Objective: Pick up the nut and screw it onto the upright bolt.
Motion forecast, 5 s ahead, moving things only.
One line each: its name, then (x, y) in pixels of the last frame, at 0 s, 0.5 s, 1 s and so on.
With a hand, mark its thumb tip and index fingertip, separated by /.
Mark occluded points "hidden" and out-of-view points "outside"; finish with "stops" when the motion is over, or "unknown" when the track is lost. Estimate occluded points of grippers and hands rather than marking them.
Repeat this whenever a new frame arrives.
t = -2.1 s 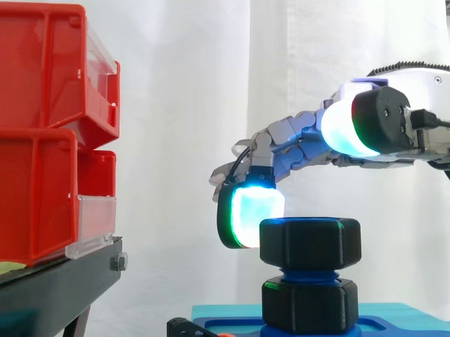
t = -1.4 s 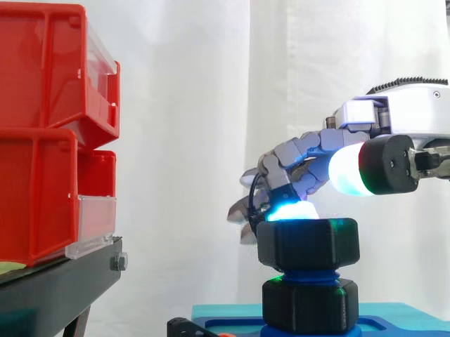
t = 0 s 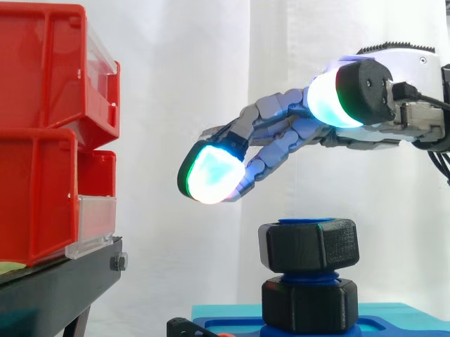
five-fingered robot hand: (309, 101)/(203, 200) (321, 125)/(207, 246) (322, 135)/(219, 251) (324, 154)/(235, 258) (327, 179)/(253, 267) (323, 158)/(287, 260) (314, 119)/(291, 211) (315, 112)/(226, 189) (321, 122)/(226, 216) (327, 132)/(226, 244) (331, 150)/(254, 255)

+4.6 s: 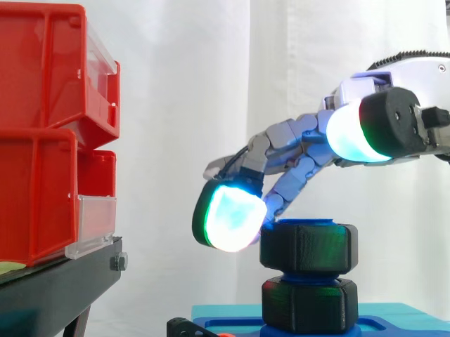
five-fingered robot hand: (328, 134)/(226, 249) (332, 153)/(261, 257) (335, 173)/(295, 264) (335, 177)/(312, 261) (322, 122)/(261, 213) (316, 76)/(217, 175) (337, 154)/(231, 249) (338, 178)/(251, 262) (337, 185)/(283, 269) (329, 149)/(297, 244) (319, 95)/(271, 206)

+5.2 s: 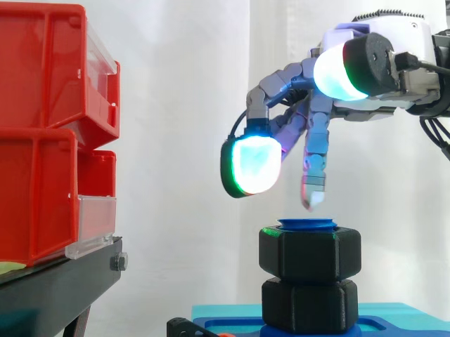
five-fingered robot hand: (316, 74)/(255, 192) (318, 88)/(224, 214) (321, 103)/(193, 237) (324, 124)/(216, 246) (327, 144)/(238, 256) (326, 147)/(243, 253) (325, 149)/(250, 254) (327, 152)/(260, 256) (330, 152)/(274, 253) (326, 124)/(275, 224) (322, 96)/(275, 195)

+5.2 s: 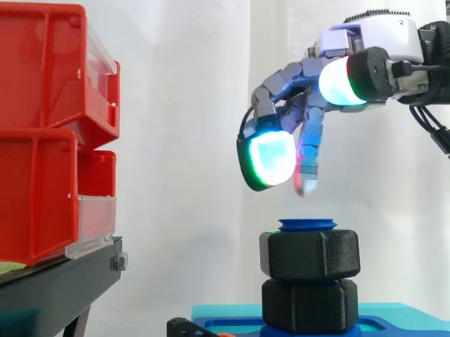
five-fingered robot hand: (321, 84)/(276, 184) (325, 99)/(225, 204) (329, 113)/(209, 222) (333, 126)/(216, 238) (337, 138)/(223, 255) (331, 128)/(226, 247) (333, 138)/(236, 254) (333, 147)/(271, 255) (333, 143)/(292, 239) (329, 121)/(258, 218) (330, 132)/(226, 242)

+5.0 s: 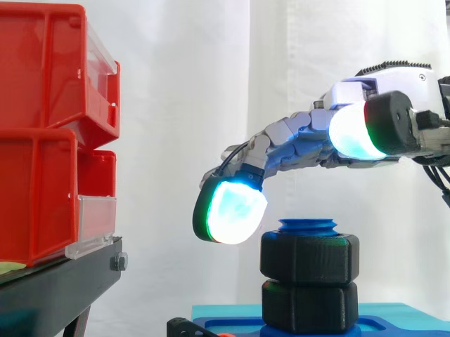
five-fingered robot hand: (330, 132)/(226, 242) (332, 143)/(249, 247) (334, 153)/(272, 253) (336, 163)/(300, 257) (335, 157)/(311, 245) (330, 126)/(260, 213) (326, 109)/(215, 210) (331, 122)/(226, 243) (337, 134)/(238, 256) (339, 146)/(248, 260) (340, 159)/(268, 264)

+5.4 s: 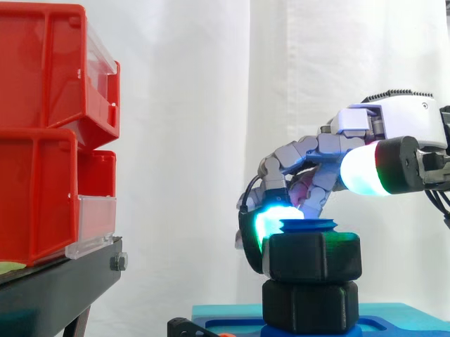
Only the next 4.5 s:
five-fingered robot hand: (342, 170)/(283, 268) (337, 155)/(291, 252) (335, 139)/(282, 237) (337, 121)/(248, 225) (338, 104)/(215, 212) (340, 111)/(208, 217) (342, 133)/(221, 233) (342, 154)/(230, 250) (338, 170)/(227, 267) (335, 184)/(225, 281)

